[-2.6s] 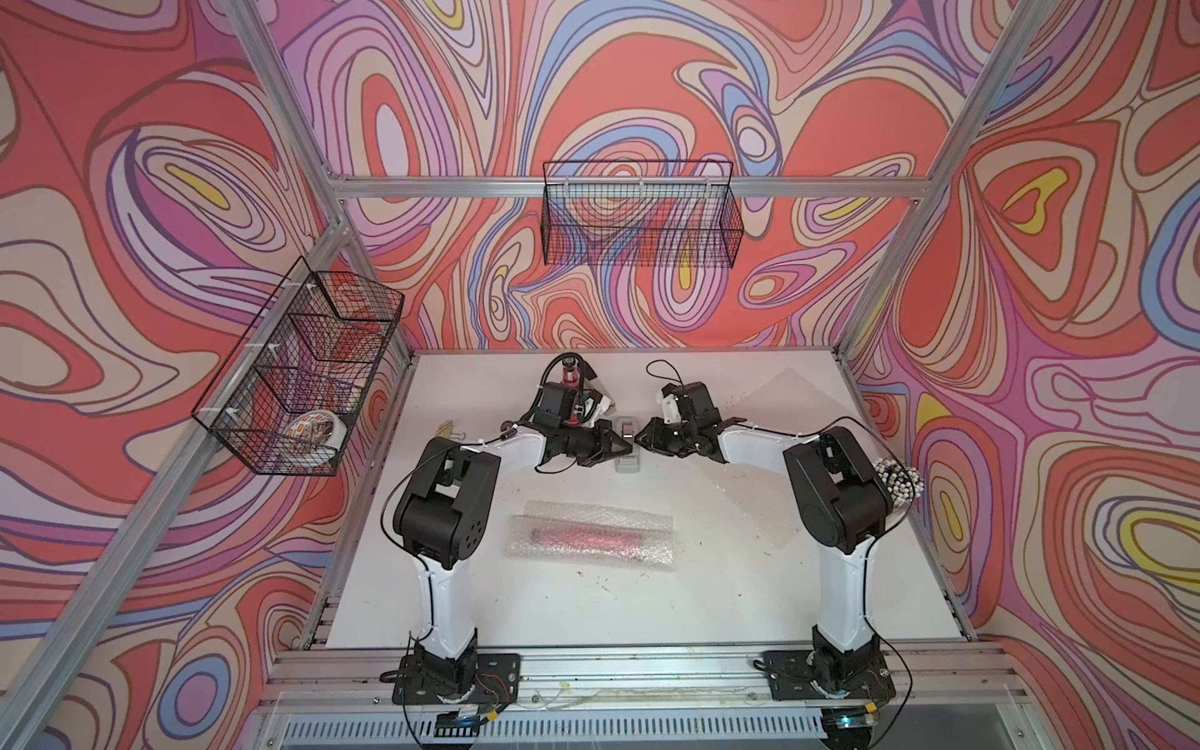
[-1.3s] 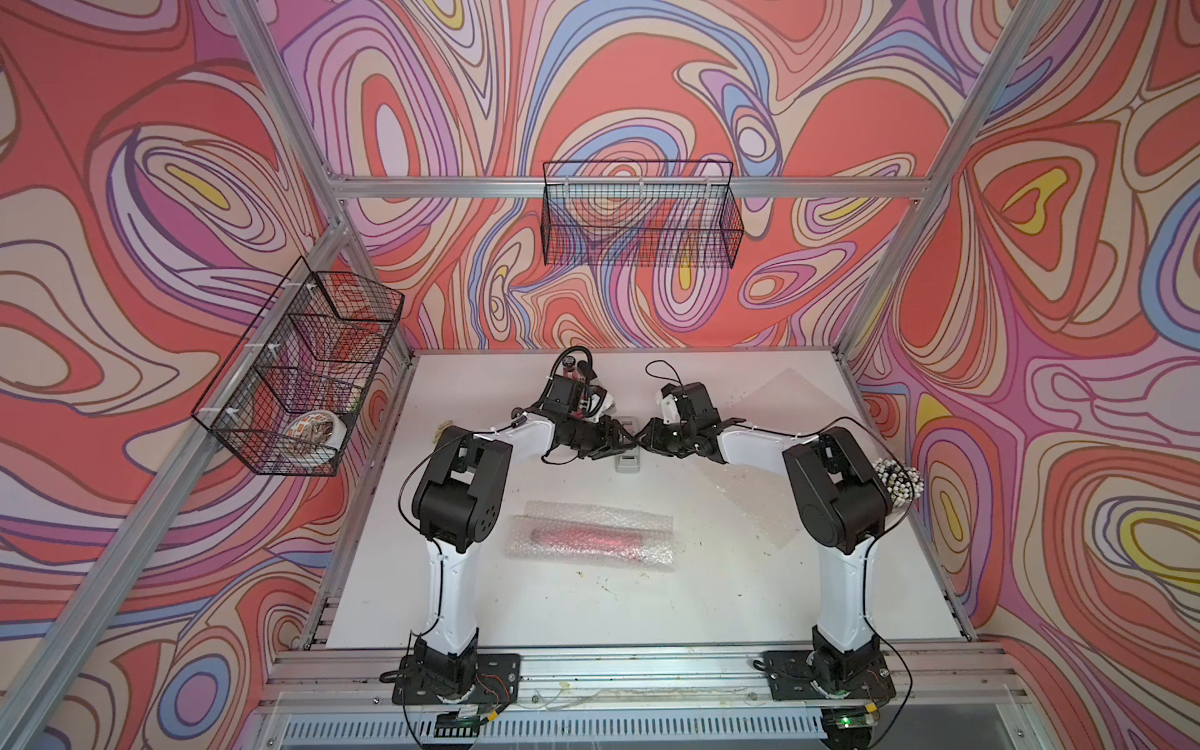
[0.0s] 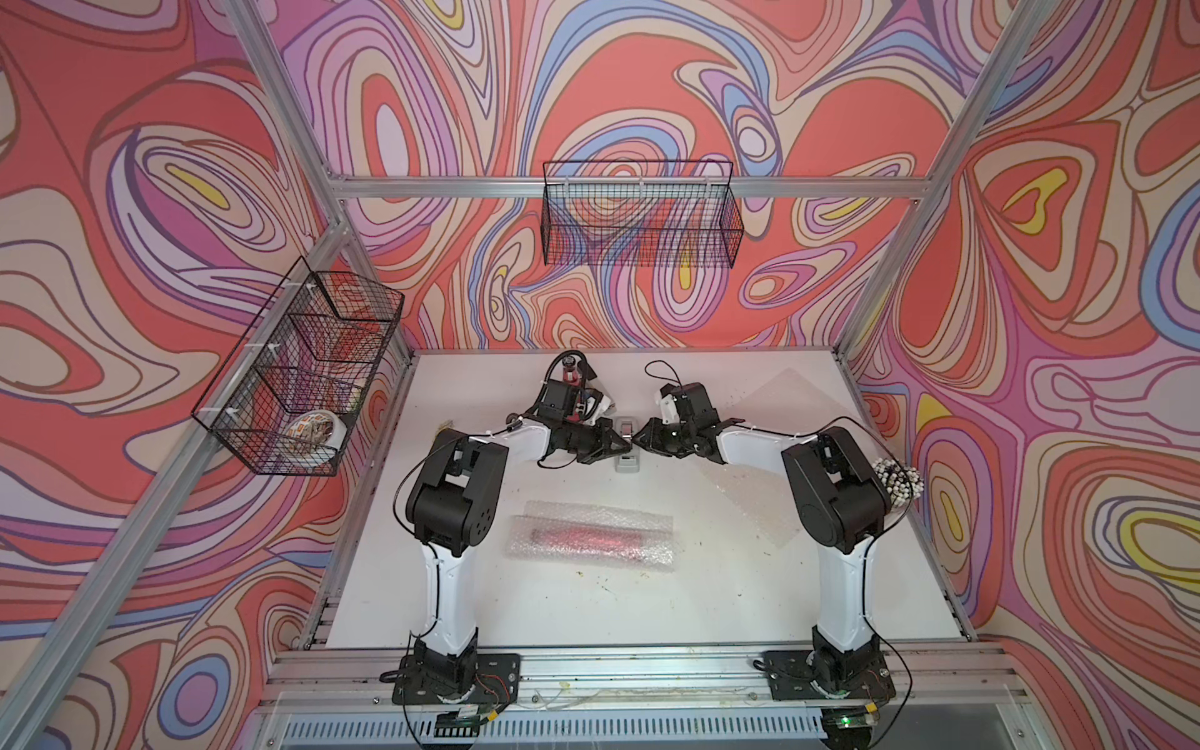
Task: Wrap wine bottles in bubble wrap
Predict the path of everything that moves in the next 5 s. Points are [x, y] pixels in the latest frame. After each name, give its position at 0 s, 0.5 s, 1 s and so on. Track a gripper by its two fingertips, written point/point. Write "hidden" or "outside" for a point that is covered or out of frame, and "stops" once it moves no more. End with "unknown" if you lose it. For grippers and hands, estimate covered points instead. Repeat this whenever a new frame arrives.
robot's left gripper: [631, 450]/[631, 449] [628, 468]/[628, 468] [629, 480]/[630, 480] [625, 488]/[626, 487] [623, 493]/[624, 492] [608, 493]/[609, 493] [580, 513]/[581, 513] [562, 518]/[563, 518] stops
robot's right gripper: [634, 439]/[640, 441] [634, 439]/[640, 441] [634, 439]/[640, 441] [634, 439]/[640, 441] [632, 440]/[645, 443] [632, 447]/[656, 445] [598, 504]/[619, 491] [589, 514]/[607, 499] [592, 532]/[604, 518] [588, 546]/[598, 530] [586, 551]/[596, 531]

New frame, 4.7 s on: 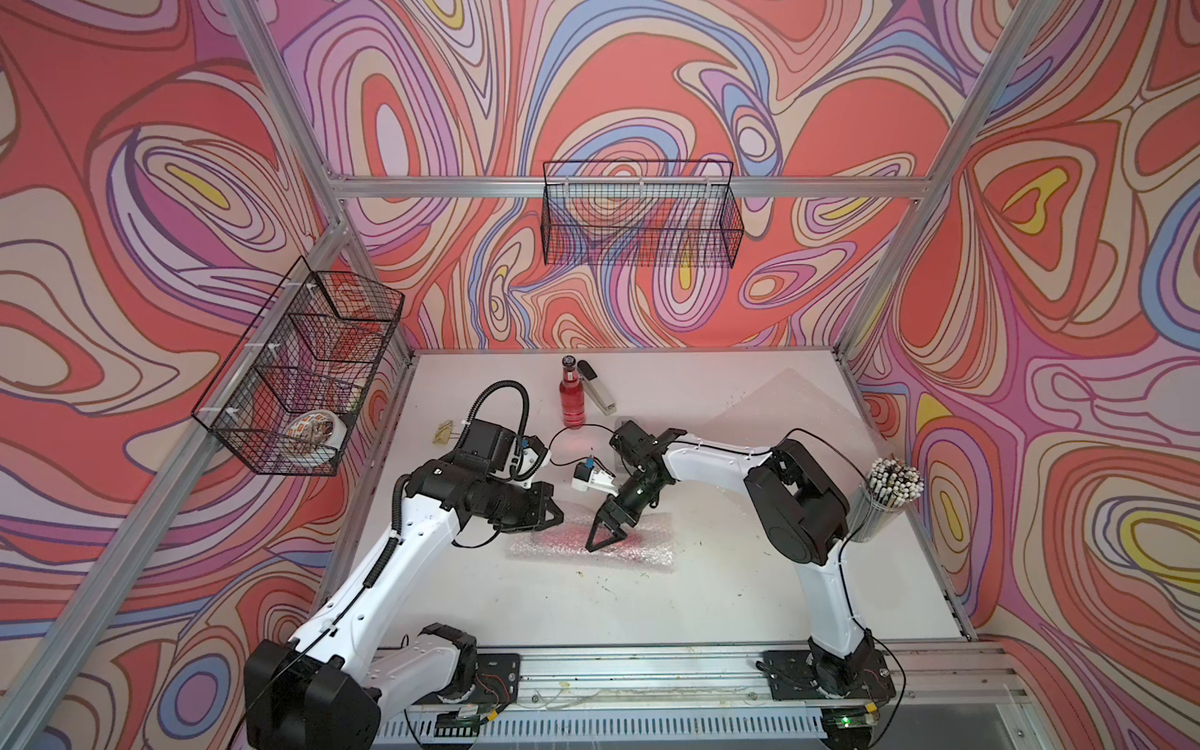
robot's left gripper: [561, 518]/[562, 518] [558, 519]/[559, 519] [551, 515]/[552, 515] [542, 507]/[543, 506] [538, 505]/[539, 504] [549, 511]/[549, 511] [579, 527]/[580, 527] [583, 533]/[584, 532] [580, 540]/[581, 540] stops

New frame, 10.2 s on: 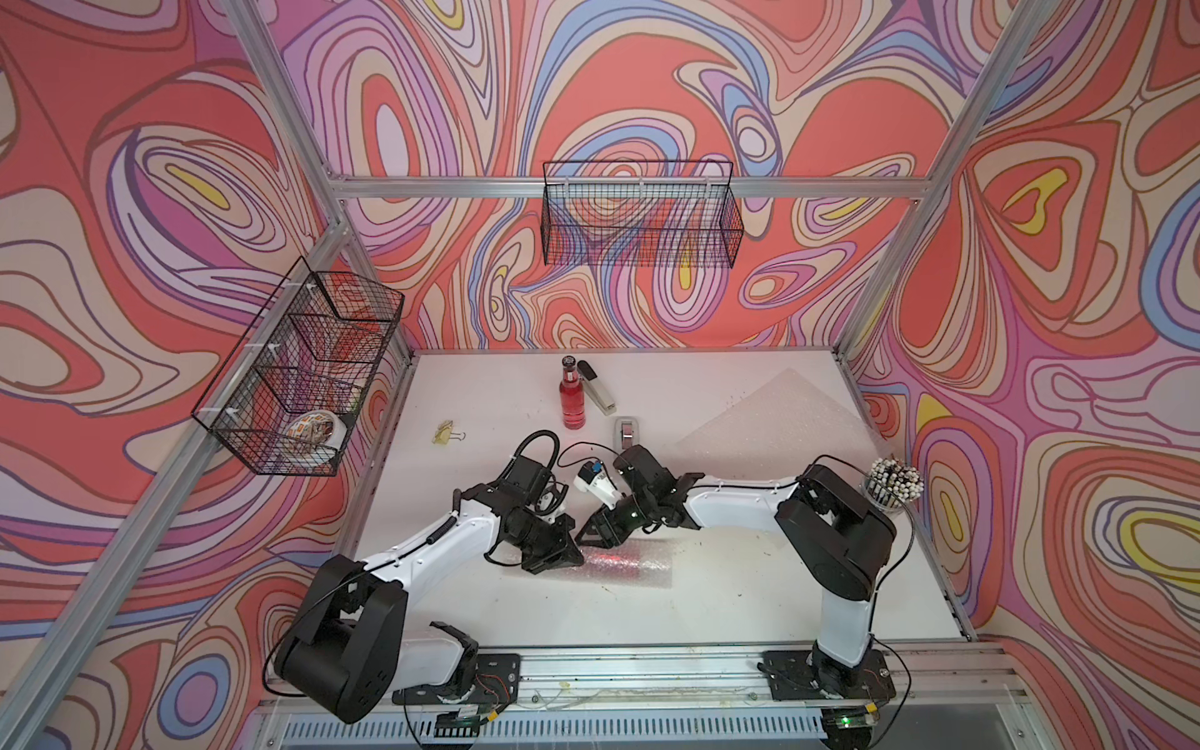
bubble-wrapped red bottle: [591, 561] [591, 560] [592, 557] [593, 558] [593, 560] [594, 559] [595, 557] [593, 554] [566, 550] [504, 544] [501, 547]
robot's left gripper: [581, 562]/[581, 562] [575, 573]/[576, 573] [574, 572]/[575, 572] [574, 572]/[575, 572] [562, 561]/[576, 555] [541, 565]/[577, 534] [552, 578]/[585, 536] [566, 572]/[588, 537] [539, 556]/[552, 531] [470, 553]/[483, 527] [460, 552]/[489, 507]
robot's right gripper: [576, 542]/[586, 532] [578, 536]/[589, 527] [581, 515]/[589, 508] [576, 536]/[579, 533] [576, 541]/[582, 534] [585, 525]/[597, 512] [611, 507]/[625, 493] [615, 507]/[629, 494] [619, 507]/[634, 494] [636, 495]/[654, 485] [675, 439]/[714, 442]

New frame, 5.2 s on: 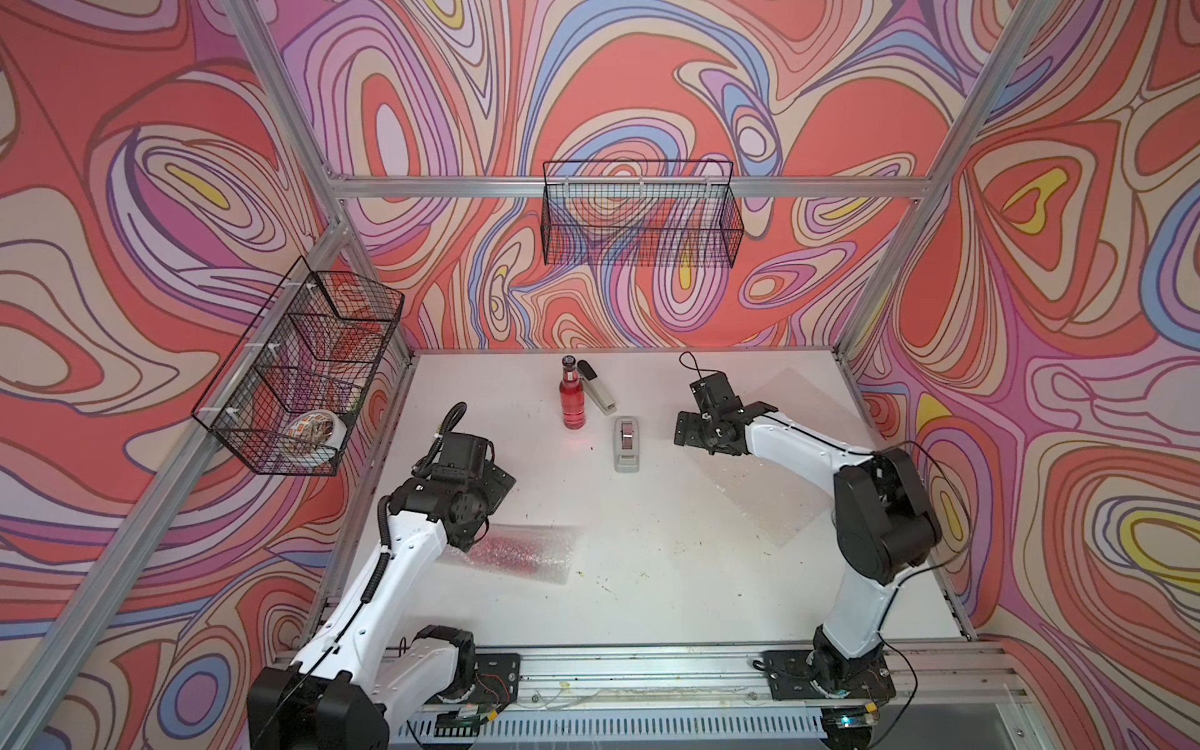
clear bubble wrap sheet: [778, 454] [778, 454] [727, 475] [699, 512] [693, 544] [691, 554] [694, 549] [699, 540] [711, 516] stops
robot's left gripper: [471, 528]/[502, 484] [510, 516]/[543, 478] [511, 504]/[546, 469] [498, 496]/[535, 463] [497, 498]/[535, 465] [514, 495]/[551, 463] [519, 493]/[556, 463] [520, 493]/[558, 464] [524, 477]/[562, 452] [546, 407]/[586, 410] [548, 384]/[580, 399]
robot's right gripper: [681, 432]/[721, 439] [691, 443]/[713, 447] [678, 484]/[679, 484] [635, 579]/[636, 578] [624, 621]/[631, 605] [657, 501]/[678, 498] [668, 479]/[689, 476] [677, 461]/[694, 452] [673, 449]/[689, 436] [668, 431]/[695, 416] [674, 436]/[702, 423]

